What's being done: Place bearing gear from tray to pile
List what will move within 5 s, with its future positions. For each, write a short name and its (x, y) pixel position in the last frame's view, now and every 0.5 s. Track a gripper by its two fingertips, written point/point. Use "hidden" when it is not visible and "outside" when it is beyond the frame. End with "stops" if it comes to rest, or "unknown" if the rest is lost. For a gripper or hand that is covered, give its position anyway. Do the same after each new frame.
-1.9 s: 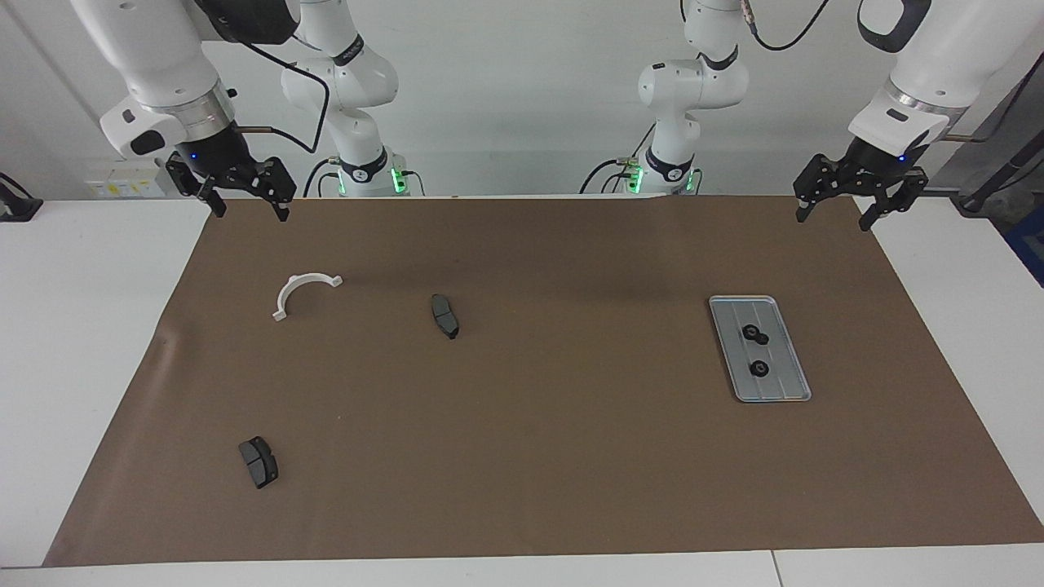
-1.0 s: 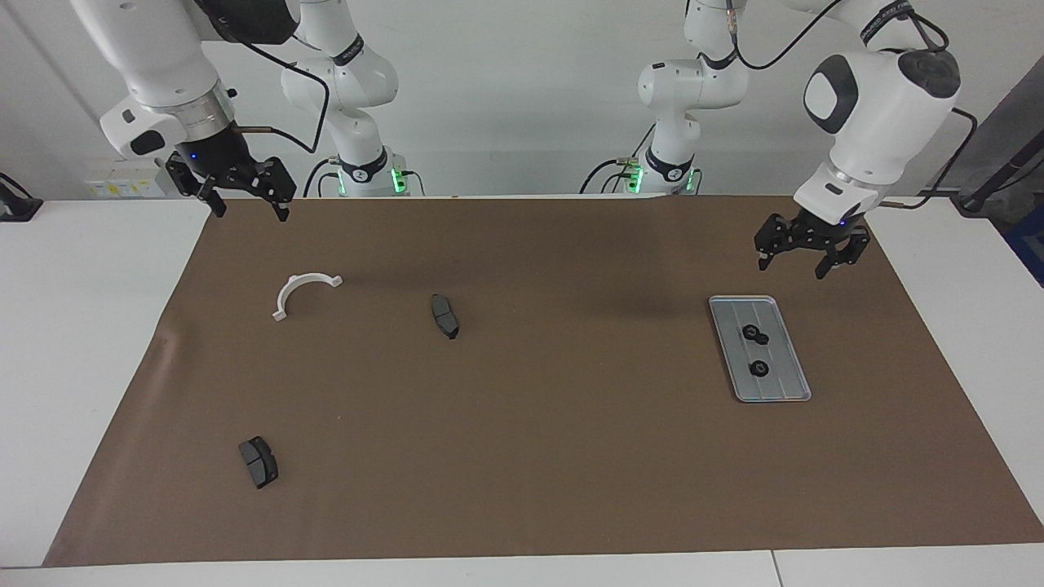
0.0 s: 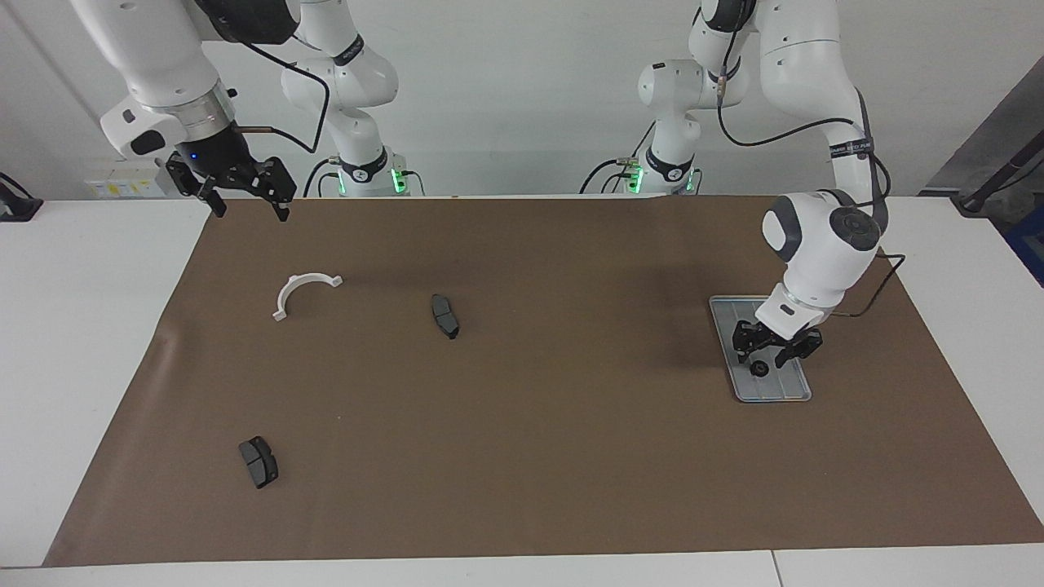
black bearing gear: (759, 369) (759, 369) (759, 369) (759, 369) (759, 369) (754, 369) (707, 373) (567, 338) (517, 321) (517, 333) (517, 333)
robot's left gripper: (745, 360)/(782, 364) (748, 368)/(780, 371) (751, 373)/(779, 376) (756, 375)/(775, 376) (757, 375)/(774, 377) (757, 376)/(774, 377) (698, 378)/(715, 377) (558, 344)/(574, 342) (506, 321)/(524, 320) (511, 334)/(555, 329) (671, 366)/(714, 356)

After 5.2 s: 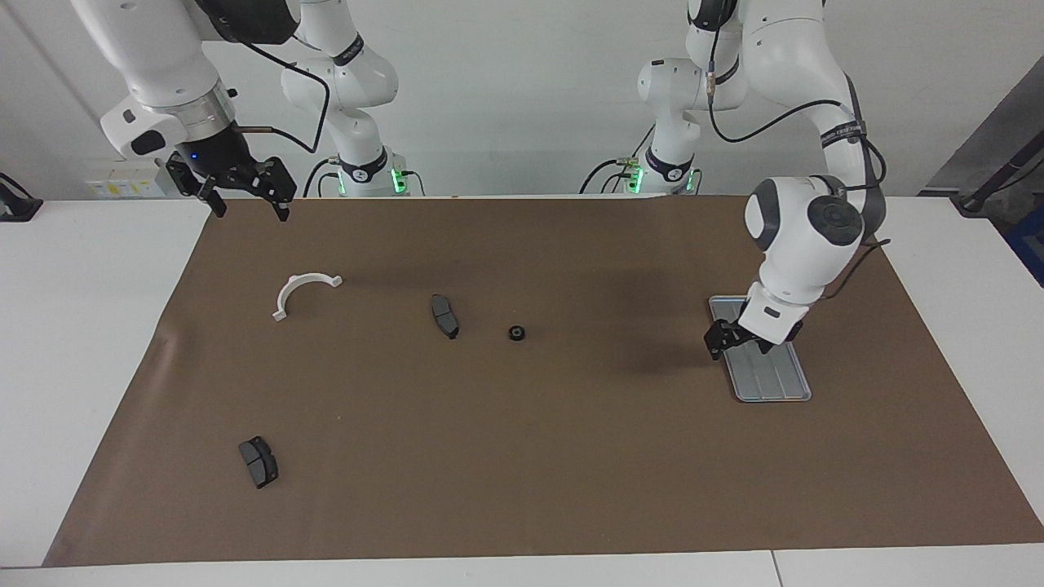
black bearing gear: (517, 333) (517, 333) (517, 333) (517, 333) (517, 333) (517, 333) (517, 333) (505, 334) (439, 345) (334, 365) (298, 374)
black bearing gear: hidden (750, 331) (750, 331) (750, 331) (750, 331) (750, 331) (749, 334) (722, 343) (626, 338) (536, 331) (517, 347)
robot's left gripper: (717, 357)/(762, 351) (747, 342)/(790, 338) (736, 333)/(776, 327) (735, 335)/(762, 326) (742, 335)/(760, 328) (745, 335)/(759, 330) (746, 336)/(760, 332) (728, 349)/(743, 344) (622, 339)/(638, 335) (520, 332)/(537, 330) (500, 331)/(544, 328)
robot's right gripper: (223, 211)/(282, 216) (258, 234)/(316, 233) (407, 294)/(459, 293) (491, 326)/(536, 322) (498, 333)/(540, 330) (499, 333)/(536, 331) (505, 335)/(532, 333) (510, 337)/(525, 336) (430, 345)/(448, 345) (315, 367)/(334, 366) (288, 377)/(307, 376)

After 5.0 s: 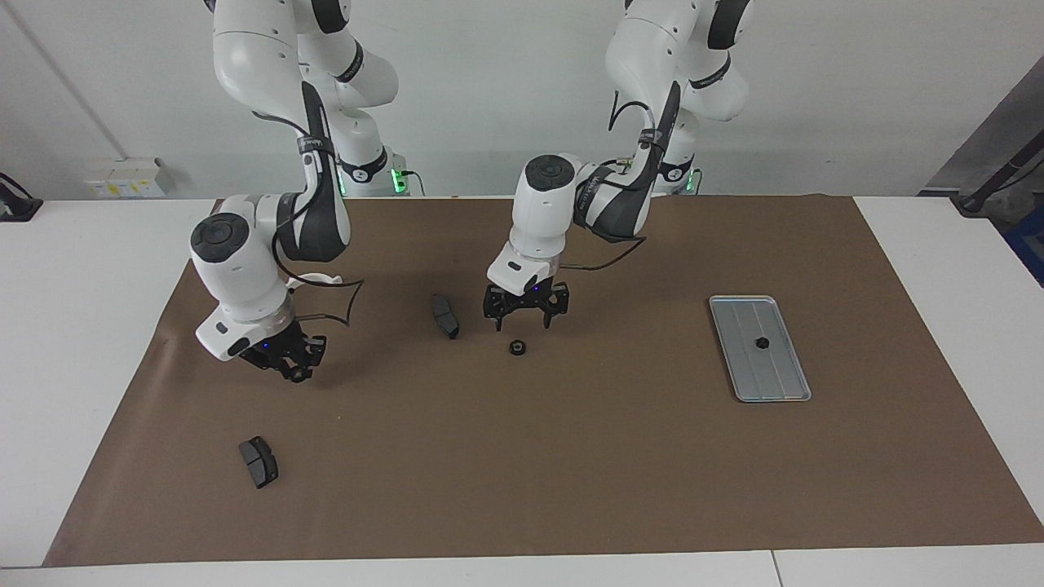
black bearing gear: (297, 373) (307, 390) stops
black bearing gear: (517, 347) (517, 347) (517, 347) (517, 347) (517, 347) (517, 347) (517, 347) (517, 347) (509, 346) (413, 352) (343, 363)
small black bearing gear: (762, 342) (762, 342) (762, 342) (762, 342) (762, 342) (762, 342) (760, 343) (755, 344) (745, 352) (657, 349) (536, 325)
robot's left gripper: (500, 330)/(541, 328) (627, 380)/(670, 367) (743, 360)/(786, 352) (745, 350)/(785, 342) (745, 343)/(780, 335) (755, 348)/(779, 342) (755, 347)/(772, 342) (758, 347)/(768, 344) (753, 352)/(762, 349) (658, 354)/(668, 351) (532, 328)/(543, 325)
robot's right gripper: (289, 375)/(307, 374) (296, 392)/(315, 391) (276, 385)/(326, 382) (366, 346)/(417, 346) (466, 329)/(514, 327) (498, 346)/(541, 342) (500, 350)/(536, 346) (510, 349)/(527, 348) (506, 348)/(522, 347) (400, 352)/(419, 352) (334, 365)/(352, 364)

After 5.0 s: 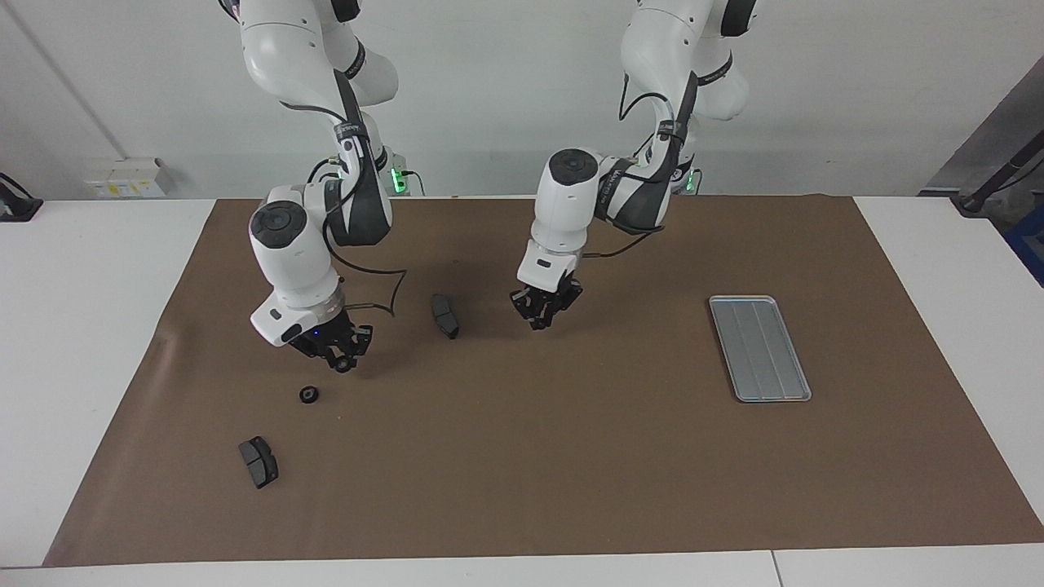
robot's left gripper: (536, 329)/(547, 326) (504, 333)/(538, 327) (656, 355)/(700, 343) (784, 310)/(833, 304) (790, 242)/(842, 238) (785, 234)/(838, 229) (805, 232)/(856, 225) (821, 230)/(876, 224) (829, 253)/(885, 246) (816, 252)/(872, 247) (813, 251)/(868, 247)
robot's right gripper: (334, 364)/(352, 363) (341, 361)/(358, 360) (332, 353)/(369, 351) (352, 350)/(401, 349) (441, 331)/(489, 330) (511, 321)/(555, 320) (510, 329)/(554, 328) (509, 331)/(552, 330) (517, 334)/(545, 333) stops

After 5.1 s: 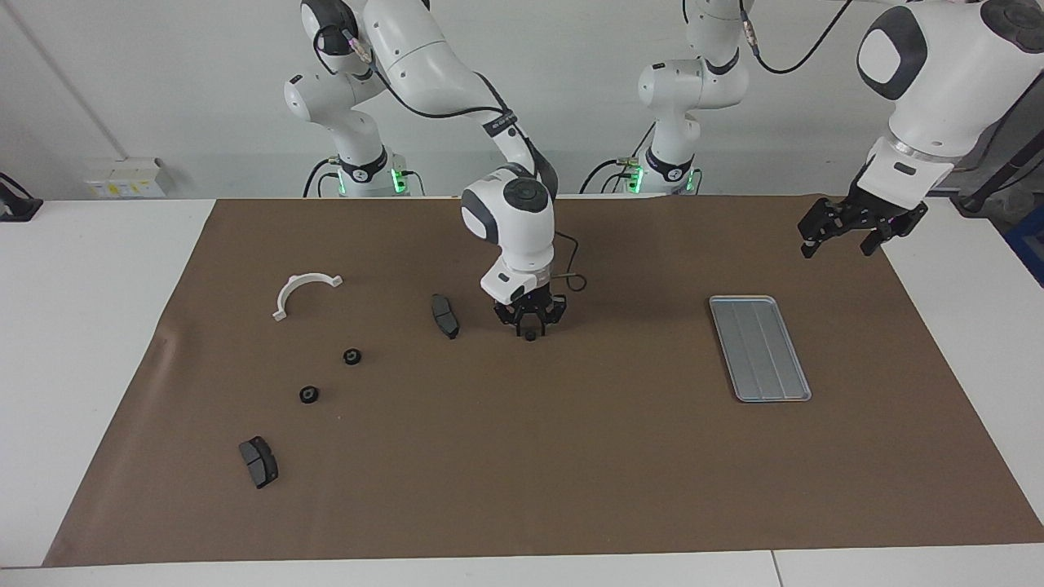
small black bearing gear: (530, 336) (530, 336) (530, 336) (527, 336) (472, 353) (386, 386) (345, 409) (342, 419) stops
robot's right gripper: (520, 334)/(543, 333) (521, 334)/(543, 334) (524, 335)/(539, 335) (526, 335)/(536, 335) (473, 348)/(485, 348) (364, 389)/(376, 389) (346, 412)/(359, 412) (335, 418)/(347, 418) (311, 417)/(359, 418) (278, 368)/(332, 372) (232, 280)/(291, 284)

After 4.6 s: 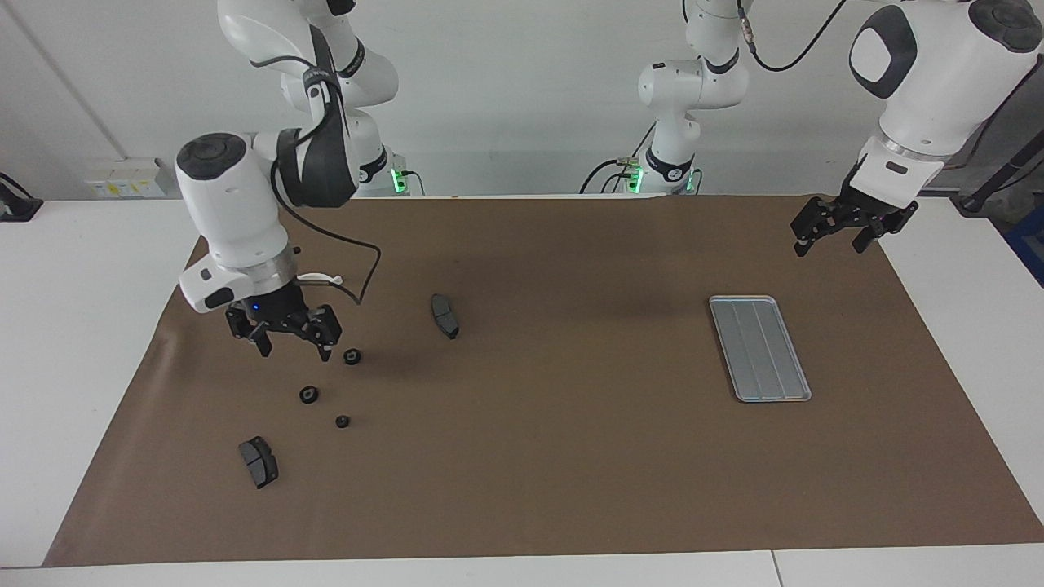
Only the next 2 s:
robot's right gripper: (269, 353)/(324, 357) (228, 262)/(287, 265) (220, 229)/(279, 232) stops

